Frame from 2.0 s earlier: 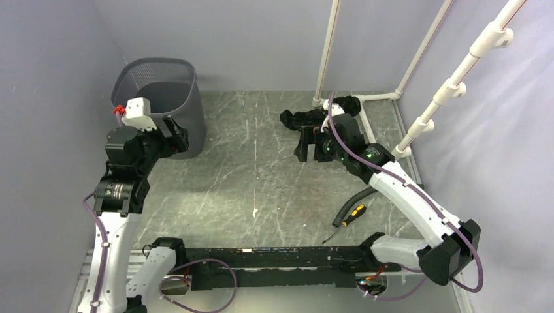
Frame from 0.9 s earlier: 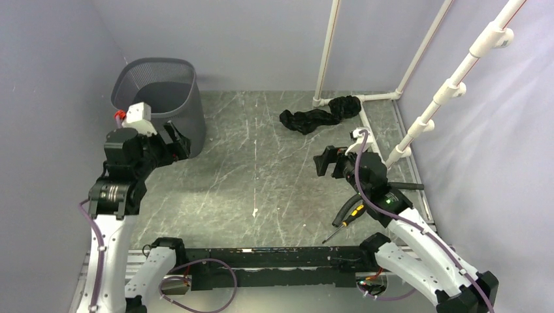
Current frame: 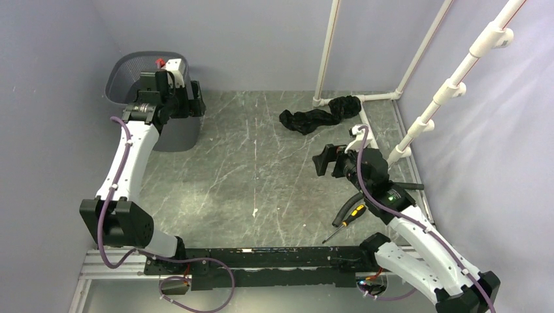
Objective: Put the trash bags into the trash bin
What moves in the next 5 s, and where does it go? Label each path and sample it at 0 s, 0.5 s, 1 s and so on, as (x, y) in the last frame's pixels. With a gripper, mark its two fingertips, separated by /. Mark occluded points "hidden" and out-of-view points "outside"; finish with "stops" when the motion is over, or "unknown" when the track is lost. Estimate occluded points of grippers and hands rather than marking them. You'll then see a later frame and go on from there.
black trash bag: (319, 116) (319, 116) (319, 116) (319, 116) (319, 116) (318, 116) (307, 128) (298, 162) (294, 175) (294, 174) (293, 170)
robot's left gripper: (180, 108)/(204, 107) (187, 114)/(209, 113) (240, 118)/(259, 120) (276, 128)/(291, 125) (278, 131)/(290, 126) (288, 119)/(288, 119) (271, 141)/(271, 141) (272, 191)/(272, 191) (255, 194)/(272, 196) (234, 193)/(256, 195) (263, 187)/(282, 199)
robot's right gripper: (314, 157)/(338, 154) (312, 157)/(337, 157) (315, 156)/(340, 159) (322, 151)/(347, 157) (322, 149)/(346, 157) (321, 150)/(344, 158) (319, 154)/(342, 162) (295, 169)/(313, 174) (289, 176)/(307, 175) (302, 161)/(326, 164) (303, 144)/(324, 148)

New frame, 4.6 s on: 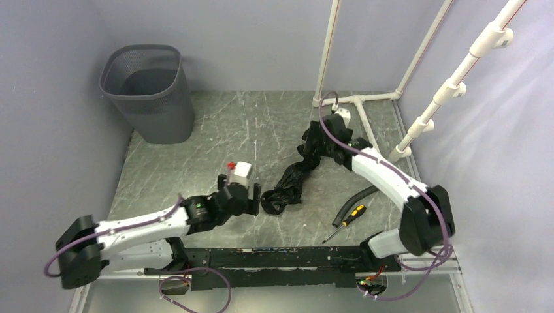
black trash bag: (294, 174) (293, 169) (291, 165) (285, 166) (277, 169) (272, 169) (269, 166) (271, 169) stops
robot's left gripper: (237, 192)/(259, 198) (266, 189)/(283, 201) (272, 219)/(272, 219) (262, 221)/(262, 221) (256, 219)/(256, 219) (252, 220)/(252, 220) (246, 217)/(246, 217) (253, 217)/(257, 218) (263, 211)/(276, 216) (224, 212)/(241, 210) (214, 215)/(231, 212)
robot's right gripper: (308, 146)/(332, 151) (301, 143)/(317, 147) (306, 125)/(306, 125) (293, 119)/(302, 121) (299, 123)/(322, 123) (293, 142)/(302, 144) (302, 122)/(304, 122) (300, 127)/(318, 128) (292, 168)/(308, 169) (267, 209)/(281, 205) (252, 202)/(264, 199)

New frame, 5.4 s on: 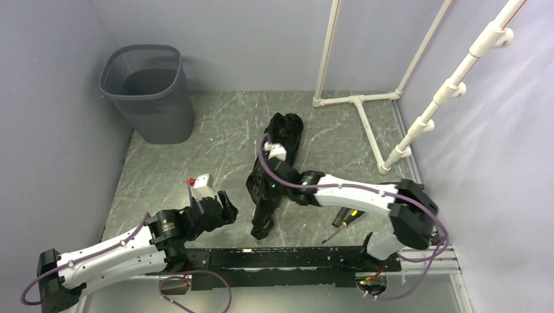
black trash bag: (274, 169) (283, 156) (288, 164) (293, 165) (293, 165) (293, 165) (293, 165) (295, 162) (292, 153) (285, 142) (284, 143)
robot's left gripper: (219, 212)/(236, 209) (238, 202)/(255, 204) (247, 212)/(264, 221) (261, 211)/(270, 228) (260, 201)/(270, 220) (265, 211)/(271, 232) (265, 212)/(271, 232) (270, 217)/(272, 221) (268, 189)/(268, 189) (258, 162)/(258, 162) (255, 169)/(255, 169)
robot's right gripper: (261, 189)/(261, 189) (273, 164)/(273, 164) (297, 185)/(297, 185) (300, 192)/(301, 191) (301, 189)/(302, 189) (302, 189)/(303, 189) (302, 188)/(303, 188) (304, 189)/(305, 189) (300, 177)/(302, 176) (293, 159)/(296, 158) (291, 167)/(301, 166)

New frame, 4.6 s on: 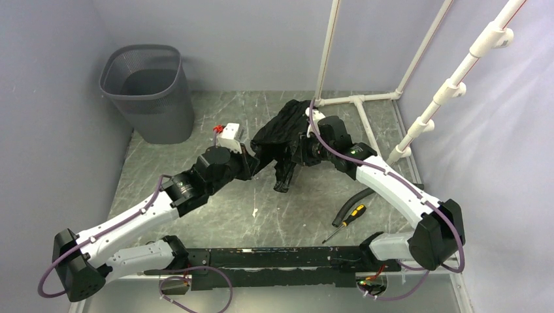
robot's left gripper: (258, 160)/(258, 160) (260, 167)/(260, 167) (264, 167)/(264, 167) (265, 168)/(265, 168) (265, 169)/(265, 169) (263, 169)/(263, 169) (266, 175)/(276, 180) (263, 179)/(277, 189) (261, 186)/(274, 197) (260, 195)/(271, 205) (270, 199)/(277, 207)
robot's right gripper: (293, 159)/(296, 158) (287, 170)/(304, 170) (268, 200)/(289, 200) (276, 201)/(285, 202) (271, 202)/(283, 203) (282, 196)/(282, 196) (286, 165)/(286, 165) (285, 165)/(285, 165) (286, 160)/(286, 160) (287, 152)/(287, 152) (287, 138)/(287, 138)

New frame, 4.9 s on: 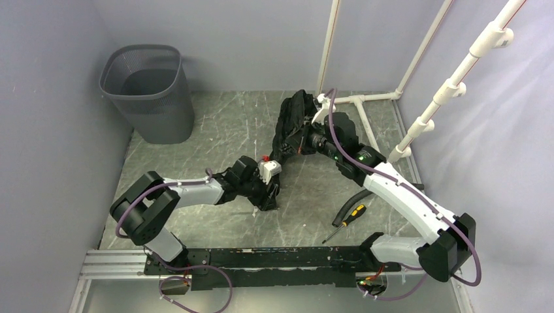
black trash bag: (292, 136) (292, 140) (292, 147) (293, 154) (292, 154) (293, 150) (293, 148) (293, 146) (288, 145) (284, 147) (279, 149)
robot's left gripper: (269, 198)/(277, 207) (282, 194)/(282, 194) (281, 179)/(281, 179) (287, 175)/(287, 175) (282, 171)/(282, 171) (277, 161)/(277, 161) (267, 134)/(267, 134) (274, 139)/(274, 139) (271, 138)/(271, 138) (264, 140)/(264, 140) (265, 139)/(265, 139)
robot's right gripper: (287, 140)/(287, 140) (289, 149)/(289, 149) (300, 184)/(305, 185) (298, 184)/(311, 190) (286, 203)/(297, 206) (288, 181)/(289, 182) (282, 137)/(285, 137) (284, 125)/(292, 124) (266, 141)/(272, 139) (258, 151)/(264, 149) (256, 162)/(260, 158)

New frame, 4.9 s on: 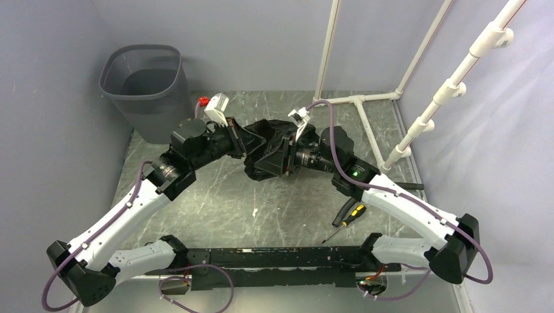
black trash bag: (279, 149) (280, 148) (281, 147) (279, 144) (278, 142) (265, 117) (253, 105) (268, 130) (278, 78) (271, 85) (263, 134)
robot's left gripper: (265, 139)/(265, 139) (263, 137)/(263, 137) (267, 138)/(267, 138) (267, 137)/(267, 137) (259, 140)/(259, 140) (233, 119)/(233, 119) (213, 111)/(213, 111) (232, 107)/(232, 107) (233, 184)/(233, 184) (190, 90)/(190, 90) (229, 161)/(229, 161)
robot's right gripper: (254, 163)/(259, 159) (263, 160)/(270, 157) (247, 171)/(256, 165) (244, 163)/(253, 159) (267, 160)/(268, 159) (287, 124)/(288, 124) (308, 109)/(309, 109) (296, 90)/(296, 90) (307, 164)/(307, 164) (346, 77)/(346, 77) (303, 145)/(303, 145)

